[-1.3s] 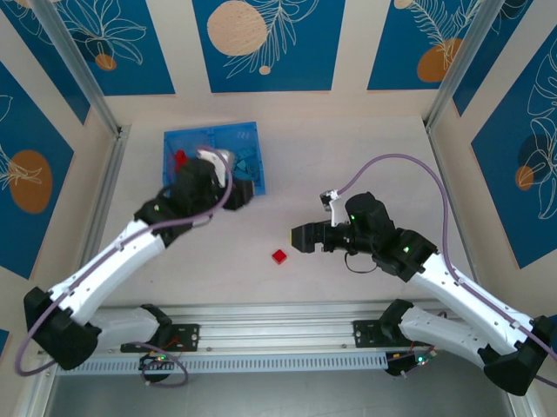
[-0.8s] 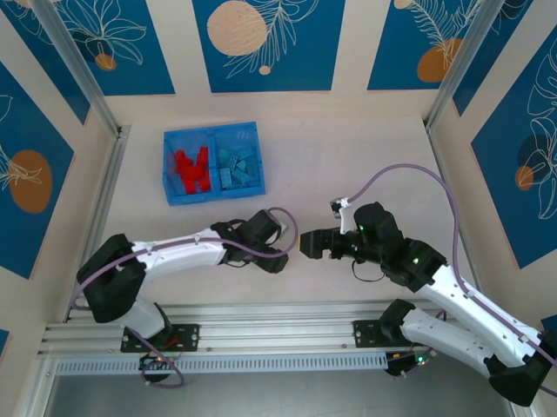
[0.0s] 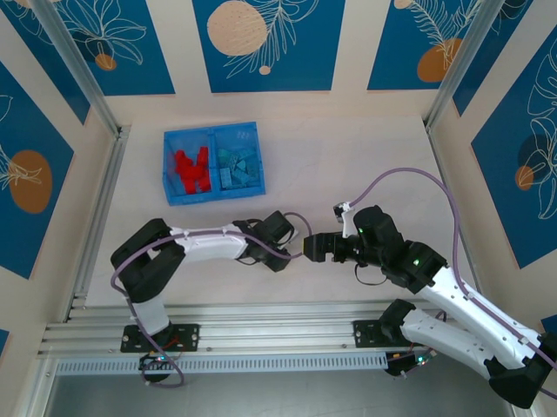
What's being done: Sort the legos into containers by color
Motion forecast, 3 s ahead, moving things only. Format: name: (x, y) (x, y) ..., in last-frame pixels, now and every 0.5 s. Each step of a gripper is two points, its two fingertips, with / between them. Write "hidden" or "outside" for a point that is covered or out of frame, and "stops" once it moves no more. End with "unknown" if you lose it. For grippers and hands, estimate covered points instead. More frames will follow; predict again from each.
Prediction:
robot's left gripper: (276, 256)/(283, 261) (225, 192)/(233, 194) (182, 153)/(190, 150) (173, 149)/(191, 142) (178, 193)/(201, 194) (159, 205)/(191, 203) (163, 207)/(193, 207)
robot's right gripper: (304, 243)/(329, 239) (303, 242)/(327, 238) (298, 239)/(322, 235) (297, 238)/(321, 234) (344, 207)/(376, 210) (368, 207)/(398, 213) (357, 194)/(386, 197)

